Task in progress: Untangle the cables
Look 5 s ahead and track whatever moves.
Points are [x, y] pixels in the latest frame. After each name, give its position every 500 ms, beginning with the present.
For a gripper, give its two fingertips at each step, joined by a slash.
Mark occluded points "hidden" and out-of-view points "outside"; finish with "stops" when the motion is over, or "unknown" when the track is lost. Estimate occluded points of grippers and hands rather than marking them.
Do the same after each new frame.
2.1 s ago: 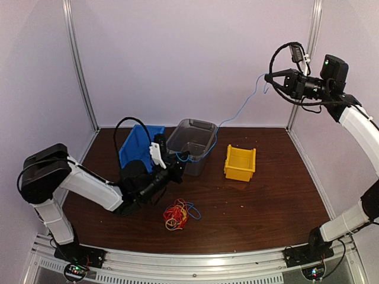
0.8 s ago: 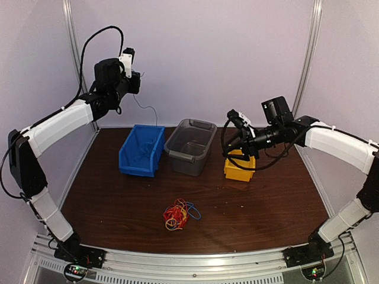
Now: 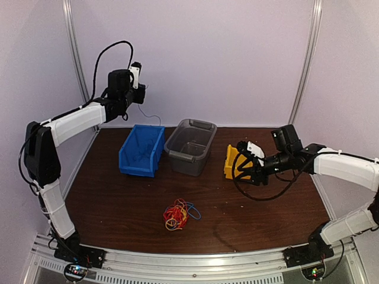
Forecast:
blue cable: [152, 134] [142, 123] [144, 141] [143, 149] stops
blue cable: [189, 211] [189, 211] [189, 211] [189, 211] [189, 211] [189, 211] [188, 211] [187, 210] [185, 210] [189, 193] [197, 165]
red cable: [176, 214] [176, 214] [176, 214] [176, 214] [176, 214] [176, 214] [176, 213] [175, 213] [175, 213] [178, 207] [185, 198]
yellow cable: [176, 218] [176, 218] [176, 218] [176, 218] [176, 218] [176, 218] [175, 218] [174, 217] [173, 217] [176, 211] [183, 202]
robot's left gripper: [138, 87]/[138, 87] [118, 65]/[119, 65] [134, 98]/[134, 98] [128, 117]/[139, 118] [125, 118]/[139, 118] [164, 170]/[176, 179] [165, 199]/[179, 210] [162, 201]/[176, 209] [162, 201]/[174, 208] [162, 201]/[173, 207] [158, 202]/[169, 207]
robot's right gripper: [236, 179]/[238, 169] [238, 173]/[241, 164] [238, 174]/[241, 164] [239, 174]/[241, 165] [238, 178]/[240, 168] [229, 190]/[230, 182] [210, 228]/[208, 219] [202, 224]/[201, 214] [195, 224]/[194, 214] [197, 213]/[197, 213] [209, 138]/[209, 138]

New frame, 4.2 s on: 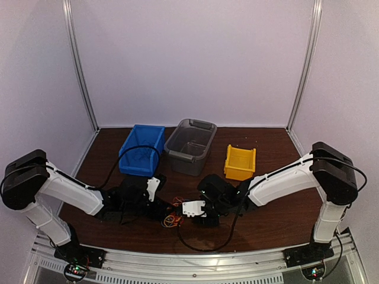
blue cable: [185, 209] [192, 181] [200, 153] [208, 125] [208, 113] [218, 93] [237, 68] [227, 129] [227, 128] [230, 128] [227, 123]
red cable: [175, 213] [181, 203] [187, 194] [193, 184] [194, 188] [193, 190] stops
yellow cable: [172, 217] [179, 207] [186, 198] [193, 188] [193, 191] [192, 192] [190, 192] stops
robot's left gripper: [162, 201]/[174, 207] [160, 201]/[172, 207] [158, 202]/[169, 207] [160, 178]/[172, 186] [195, 159]/[206, 168] [194, 182]/[201, 188] [184, 185]/[191, 192] [183, 150]/[198, 162] [204, 140]/[221, 156] [227, 145]/[237, 159] [206, 160]/[221, 176]
robot's right gripper: [193, 221]/[193, 214] [202, 190]/[202, 190] [210, 127]/[210, 127] [210, 97]/[210, 97] [207, 80]/[207, 80] [241, 25]/[241, 25] [255, 20]/[255, 20] [237, 92]/[237, 92] [238, 87]/[238, 87] stops

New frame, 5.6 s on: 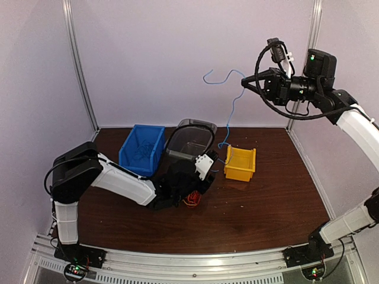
blue cable: [228, 120] [231, 124] [235, 125] [237, 123] [239, 121] [239, 120] [239, 118] [227, 109] [172, 100] [146, 111] [143, 117]
robot's left gripper: [206, 164]/[216, 172] [216, 168]/[225, 178] [223, 169]/[223, 169] [210, 165]/[214, 169] [199, 171]/[210, 184] [234, 155]/[247, 168] [238, 162]/[238, 162] [187, 129]/[188, 129] [149, 84]/[149, 84] [136, 81]/[137, 81] [134, 98]/[134, 98]
robot's right gripper: [242, 83]/[242, 83] [242, 84]/[242, 84] [242, 88]/[242, 88] [252, 82]/[252, 82] [251, 84]/[251, 84] [248, 93]/[248, 93] [249, 89]/[249, 89] [266, 89]/[266, 89] [262, 98]/[263, 98] [261, 122]/[261, 121] [262, 124]/[263, 122]

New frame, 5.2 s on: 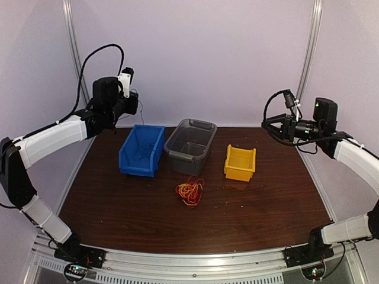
blue cable: [142, 117] [134, 112] [127, 110] [141, 124] [142, 143] [145, 151] stops
robot's left gripper: [132, 95]/[132, 95] [128, 84]/[128, 84] [131, 74]/[131, 74] [142, 102]/[142, 102] [144, 118]/[146, 118] [142, 122]/[152, 124] [135, 131]/[151, 136] [165, 183]/[173, 188] [172, 186]/[183, 190] [175, 185]/[186, 187] [176, 185]/[187, 187]
robot's right gripper: [262, 124]/[263, 122] [262, 125]/[263, 123] [262, 125]/[263, 123] [262, 127]/[263, 124] [261, 127]/[263, 125] [261, 129]/[263, 126] [253, 146]/[255, 140] [218, 190]/[218, 186] [206, 202]/[204, 192] [202, 201]/[201, 194] [199, 197]/[199, 193]

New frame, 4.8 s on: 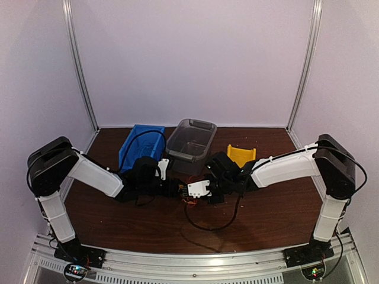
red cable: [191, 192] [190, 192] [183, 187] [194, 144] [221, 111] [243, 105] [240, 132] [215, 165] [220, 167] [216, 176] [207, 195]
yellow cable: [189, 192] [188, 192] [183, 204] [189, 202] [192, 201] [193, 193] [186, 189] [174, 180] [168, 187] [169, 187] [177, 191]
robot's left gripper: [176, 184]/[187, 187] [173, 185]/[184, 187] [177, 168]/[187, 179] [196, 180]/[200, 184] [193, 184]/[197, 188] [193, 181]/[200, 186] [182, 184]/[186, 187] [169, 173]/[170, 174] [162, 180]/[162, 181] [162, 178]/[163, 179] [174, 187]/[174, 187]
robot's right gripper: [199, 197]/[198, 191] [201, 194]/[201, 194] [186, 138]/[186, 138] [197, 93]/[197, 93] [252, 26]/[252, 26] [301, 2]/[301, 2] [285, 49]/[285, 49] [272, 155]/[272, 155] [276, 130]/[276, 130] [276, 161]/[275, 151] [230, 157]/[231, 148]

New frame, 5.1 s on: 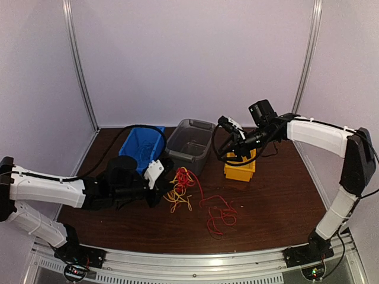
red cable: [205, 200] [205, 199] [205, 198] [206, 200] [215, 203] [209, 199] [215, 201] [224, 203] [224, 203] [224, 202] [224, 188]
yellow cable: [179, 192] [179, 192] [178, 190] [184, 191] [207, 192] [183, 200] [193, 203] [205, 204] [205, 205] [205, 205] [211, 180]
robot's left gripper: [175, 185]/[175, 185] [176, 183]/[176, 184] [175, 182]/[176, 182] [172, 179]/[175, 184] [161, 188]/[163, 190] [170, 185]/[177, 195] [188, 194]/[188, 194] [192, 198]/[198, 207] [191, 198]/[197, 205] [184, 198]/[191, 204] [198, 189]/[206, 196]
robot's right gripper: [218, 159]/[219, 152] [197, 171]/[196, 166] [195, 183]/[191, 178] [194, 172]/[194, 172] [216, 186]/[216, 186] [203, 177]/[203, 177] [218, 194]/[219, 193] [224, 179]/[227, 170] [208, 189]/[209, 180] [206, 187]/[206, 186] [201, 152]/[201, 152]

